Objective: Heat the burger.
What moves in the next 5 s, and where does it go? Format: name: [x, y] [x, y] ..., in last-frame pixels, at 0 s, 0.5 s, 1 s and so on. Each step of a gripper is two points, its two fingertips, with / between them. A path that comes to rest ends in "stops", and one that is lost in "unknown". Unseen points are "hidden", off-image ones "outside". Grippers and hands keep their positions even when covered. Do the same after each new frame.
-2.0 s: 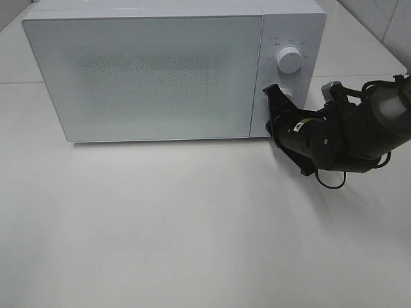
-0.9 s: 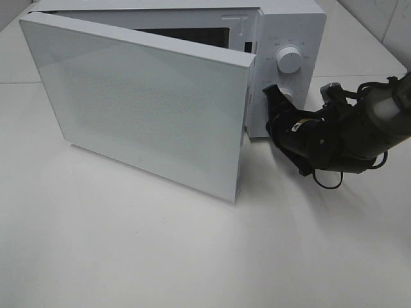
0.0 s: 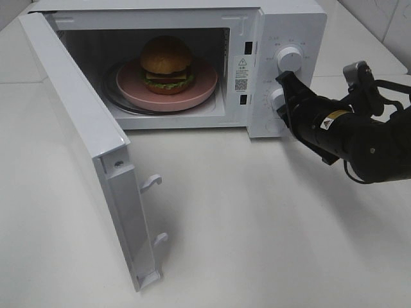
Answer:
right gripper: [280, 110]/[282, 114] [263, 111]/[262, 115] [259, 121]/[257, 126] [262, 126]/[259, 131] [257, 115]/[252, 122] [242, 107]/[237, 116] [220, 101]/[215, 113] [181, 102]/[175, 122] [176, 98]/[171, 121] [180, 92]/[178, 115] [185, 86]/[184, 109]

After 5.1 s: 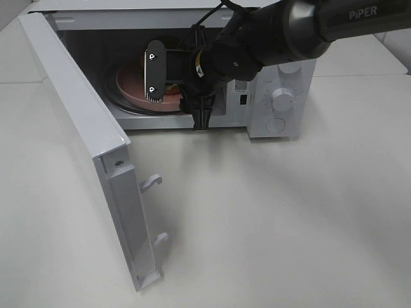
pink plate: [167, 83] [167, 83] [167, 83] [167, 83] [167, 83] [167, 83] [168, 84] [169, 84] [170, 82] [173, 77] [172, 81]
burger: [167, 65] [167, 65] [167, 65] [167, 65] [167, 65] [167, 65] [168, 65] [169, 65] [173, 65] [180, 65] [182, 66]
right gripper: [186, 85]/[186, 108] [184, 87]/[183, 111] [183, 88]/[181, 113] [181, 90]/[179, 116] [180, 94]/[177, 119] [179, 99]/[175, 124] [178, 102]/[175, 122] [178, 104]/[176, 118] [178, 106]/[176, 115] [178, 107]/[177, 113] [182, 108]/[180, 114]

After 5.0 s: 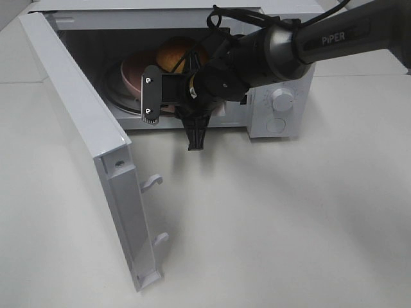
pink plate: [172, 81] [171, 88] [173, 108] [182, 125] [203, 140] [224, 154] [281, 163] [346, 166] [381, 171] [380, 175] [377, 175]
burger: [182, 66] [179, 73] [180, 89] [190, 105] [213, 119] [236, 132] [291, 144] [356, 150] [397, 156] stops
right gripper: [182, 108]/[180, 114] [184, 113]/[183, 119] [198, 130]/[197, 136] [217, 146]/[218, 152] [247, 160]/[248, 167] [276, 175]/[277, 182] [333, 185]/[334, 191] [395, 186]/[395, 192] outside [399, 199]/[383, 226] [392, 179]/[391, 210]

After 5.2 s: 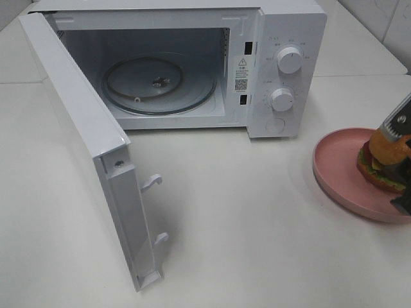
white microwave door: [92, 139] [92, 139] [92, 139] [92, 139] [92, 139] [92, 139] [92, 139] [92, 139] [92, 139] [96, 135] [115, 115]
right gripper: [388, 169]/[395, 203] [394, 140]/[405, 169] [400, 128]/[392, 172] outside outside outside outside outside outside outside outside
left gripper: outside outside outside outside outside outside outside outside outside [46, 73]/[47, 82] [98, 66]/[98, 74]

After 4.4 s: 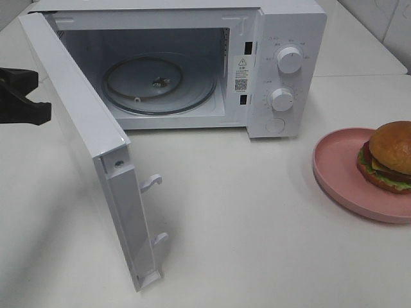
white microwave door: [92, 139] [112, 119] [131, 99] [151, 80] stops
left gripper: [36, 75]/[37, 84] [88, 67]/[88, 76] [140, 59]/[138, 68] [191, 51]/[189, 60] [194, 57]/[193, 65] [152, 84]/[155, 89] [116, 119]/[123, 122] outside outside outside outside

